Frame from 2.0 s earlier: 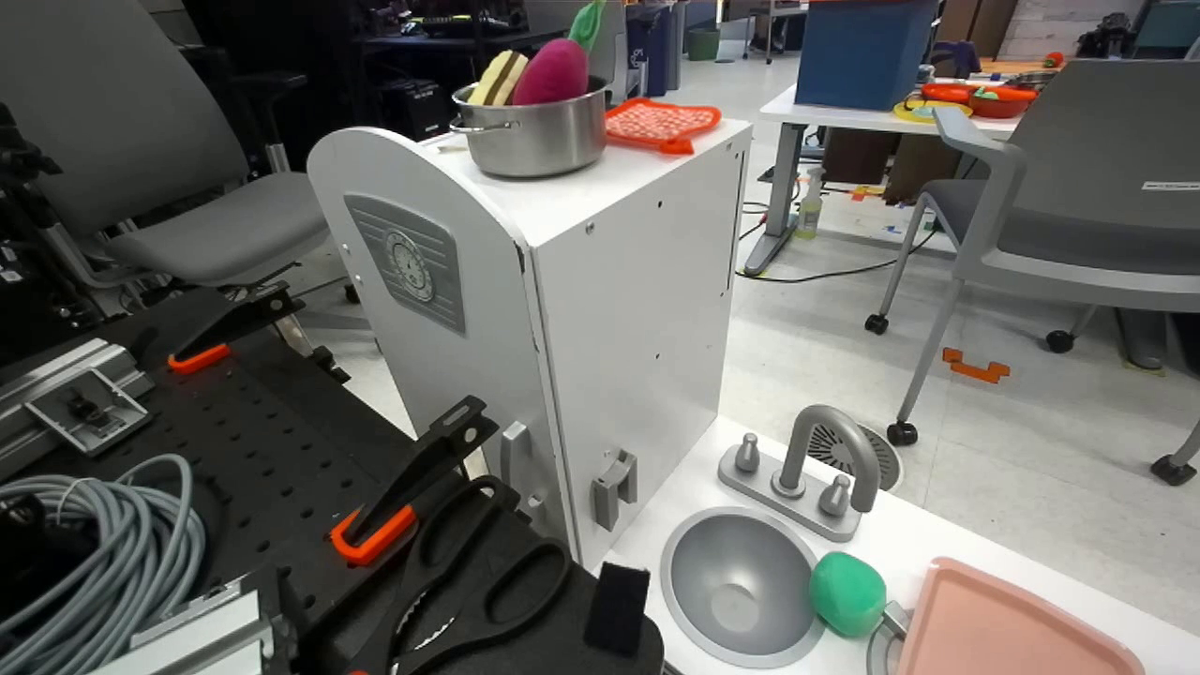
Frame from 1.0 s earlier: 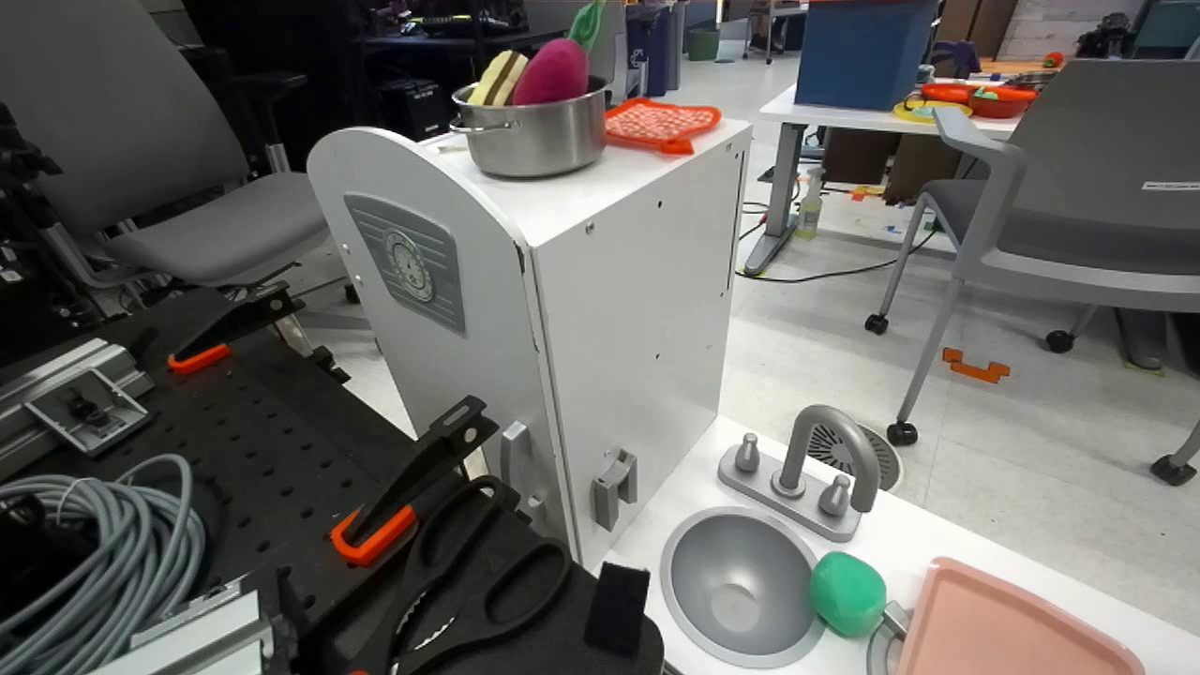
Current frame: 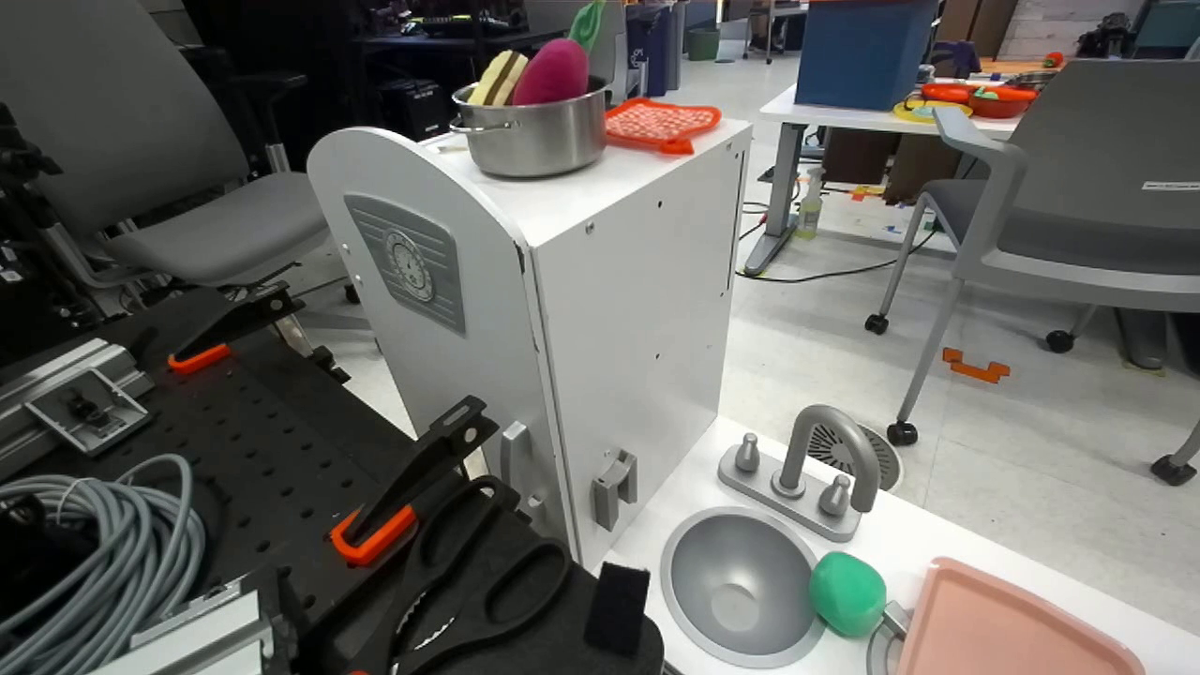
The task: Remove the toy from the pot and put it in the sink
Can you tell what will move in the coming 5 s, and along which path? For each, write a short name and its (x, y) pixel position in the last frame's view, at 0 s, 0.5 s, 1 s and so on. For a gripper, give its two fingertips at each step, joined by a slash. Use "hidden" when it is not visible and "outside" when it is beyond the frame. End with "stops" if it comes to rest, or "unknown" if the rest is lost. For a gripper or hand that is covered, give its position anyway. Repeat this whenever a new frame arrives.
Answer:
magenta plush radish with green leaves: (555, 75) (556, 76) (556, 76) (557, 77) (559, 75) (559, 75) (559, 75) (558, 75) (554, 73) (559, 65) (571, 37)
black robot gripper: outside outside outside (527, 42)/(564, 48) (525, 32)/(579, 39) (518, 28)/(585, 34) (518, 40)/(581, 46) (524, 54)/(568, 60) (534, 57)/(554, 67) (538, 54)/(555, 64) outside

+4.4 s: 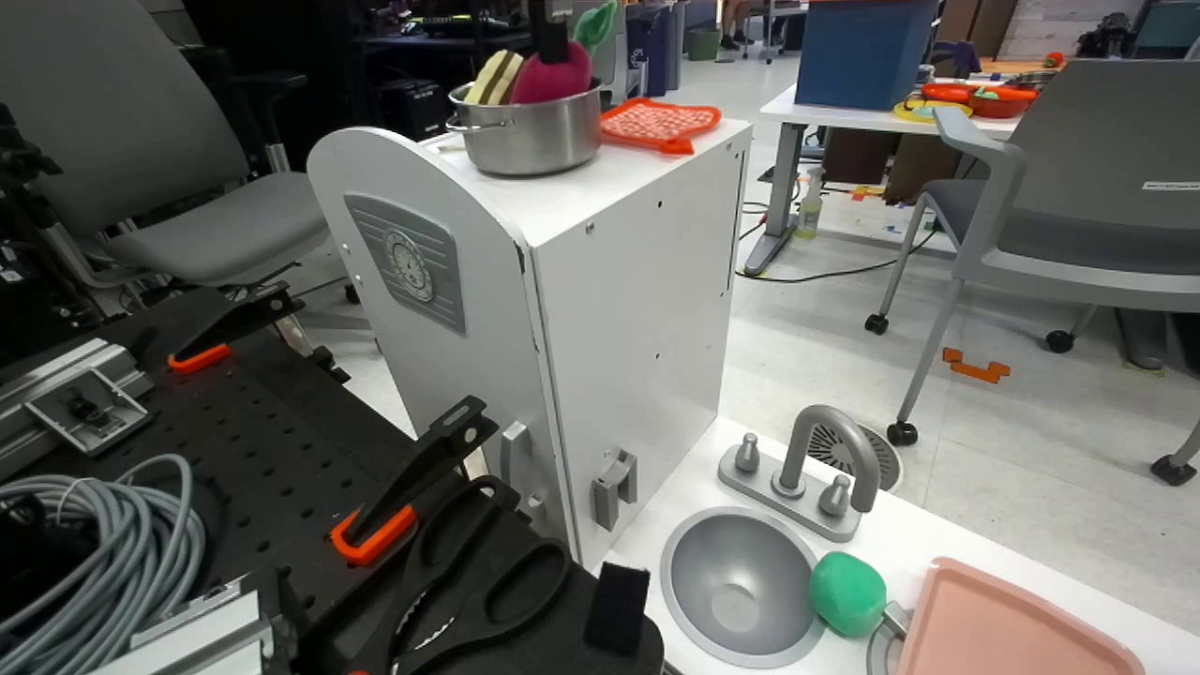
magenta plush radish with green leaves: (557, 71) (569, 42) (580, 13) (639, 8) (730, 18) (804, 51) (810, 173) (773, 425) (746, 609) stops

